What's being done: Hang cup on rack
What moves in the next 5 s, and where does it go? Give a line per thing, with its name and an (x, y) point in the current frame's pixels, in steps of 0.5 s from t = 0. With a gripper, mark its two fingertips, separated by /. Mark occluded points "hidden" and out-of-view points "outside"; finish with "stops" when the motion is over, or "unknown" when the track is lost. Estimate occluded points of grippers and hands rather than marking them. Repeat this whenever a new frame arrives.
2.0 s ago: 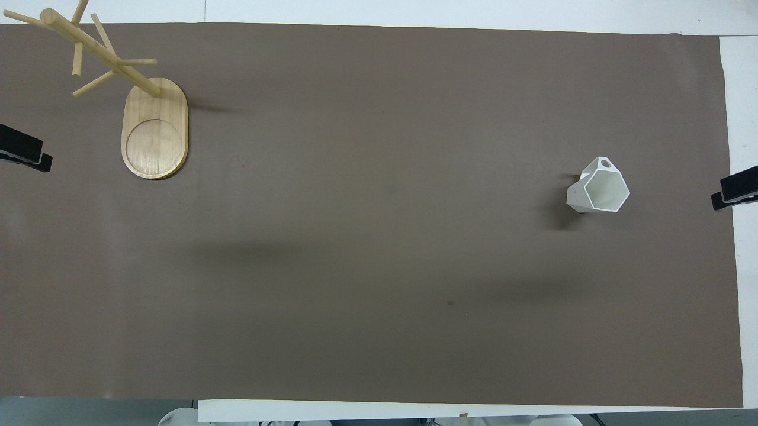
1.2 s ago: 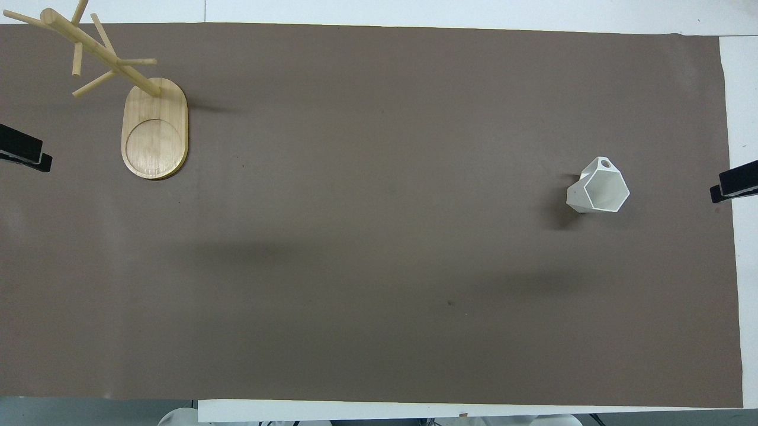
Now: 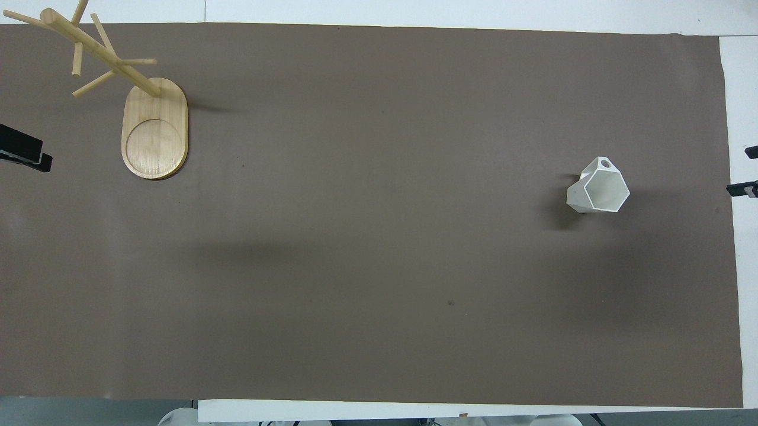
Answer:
white faceted cup: (598, 187) (598, 187) (598, 187) (598, 187) (598, 187) (598, 187) (598, 187) (597, 188) (588, 187) (536, 168) (434, 130)
robot's right gripper: (747, 155)/(731, 190) (696, 164)/(698, 208) (628, 177)/(635, 219) (615, 177)/(621, 219) (609, 180)/(615, 222) (605, 179)/(609, 220) (594, 174)/(599, 216) (588, 179)/(591, 220) (573, 184)/(577, 217) (527, 155)/(530, 189) (416, 124)/(412, 158)

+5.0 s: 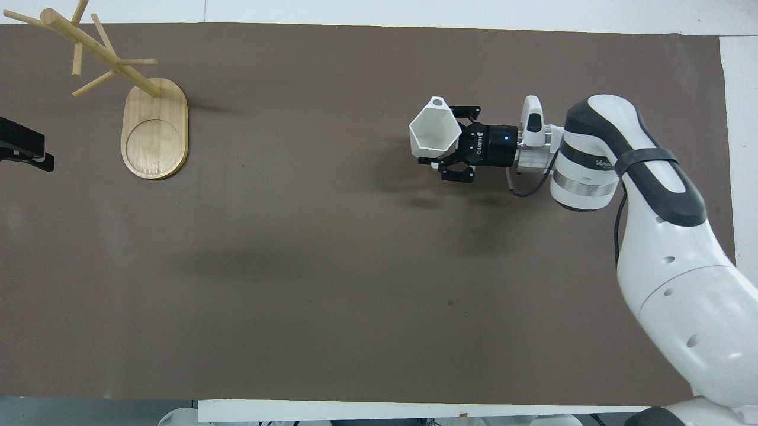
white faceted cup: (434, 130) (343, 145) (295, 162) (277, 170) (277, 170) (277, 169) (278, 165) (274, 158) (256, 126) (242, 92) (210, 81)
robot's left gripper: (44, 163)/outside (98, 136)/(34, 154) (183, 137)/(123, 153) (252, 155)/(195, 163) (256, 168)/(213, 173) (252, 171)/(248, 172) (254, 167)/(249, 168) (252, 163)/(249, 163) (229, 136)/(226, 138) (218, 104)/(216, 105) (178, 99)/(176, 101)
robot's right gripper: (416, 124)/(412, 158) (336, 138)/(331, 174) (288, 155)/(282, 193) (276, 161)/(268, 199) (276, 159)/(268, 197) (278, 157)/(269, 195) (284, 149)/(271, 196) (320, 145)/(304, 192) (424, 145)/(417, 193) (519, 152)/(524, 200) (581, 165)/(596, 212)

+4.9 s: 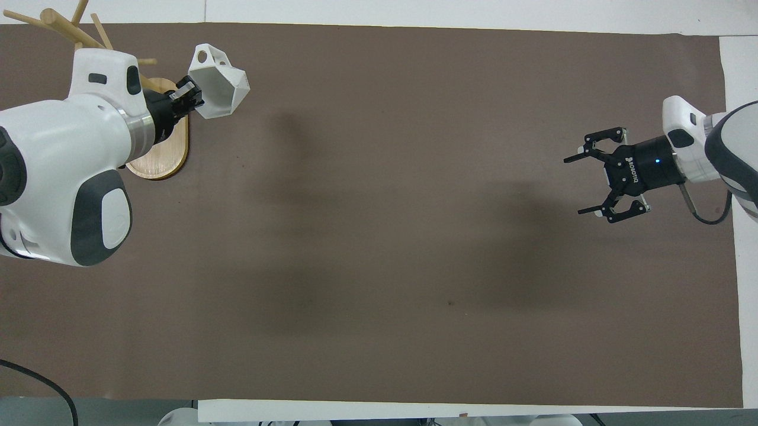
white faceted cup: (218, 83) (187, 75) (184, 72) (186, 78) (179, 79) (169, 81) (159, 83) (150, 84) stops
robot's left gripper: (193, 98)/(192, 100) (163, 94)/(162, 95) (165, 88)/(164, 90) (171, 97)/(170, 99) (164, 97)/(163, 98) (151, 97)/(150, 99) (146, 102)/(145, 104) (135, 103)/(134, 104) (135, 102)/(129, 113) (134, 99)/(128, 113) (110, 111)/(100, 130)
robot's right gripper: (566, 163)/(579, 210) (633, 159)/(640, 211) (661, 161)/(644, 211) (732, 164)/(684, 189) outside/(718, 201) outside/(727, 204) outside/(726, 200) outside/(720, 200) stops

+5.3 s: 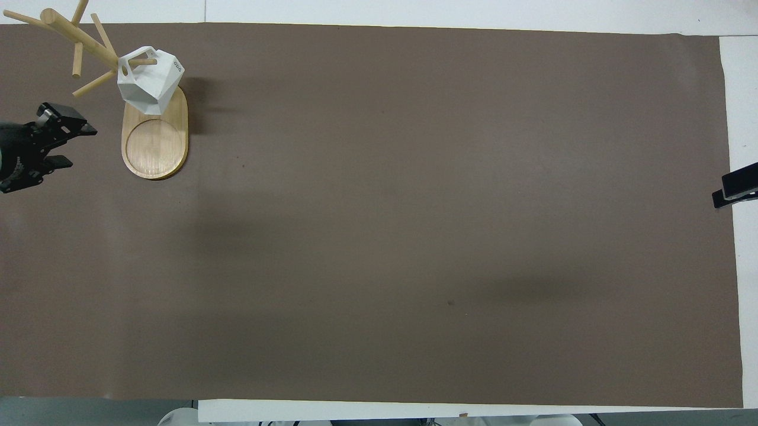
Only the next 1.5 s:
robot's left gripper: (84, 130)/(60, 160) (38, 159)/outside (25, 161)/outside (50, 147)/outside

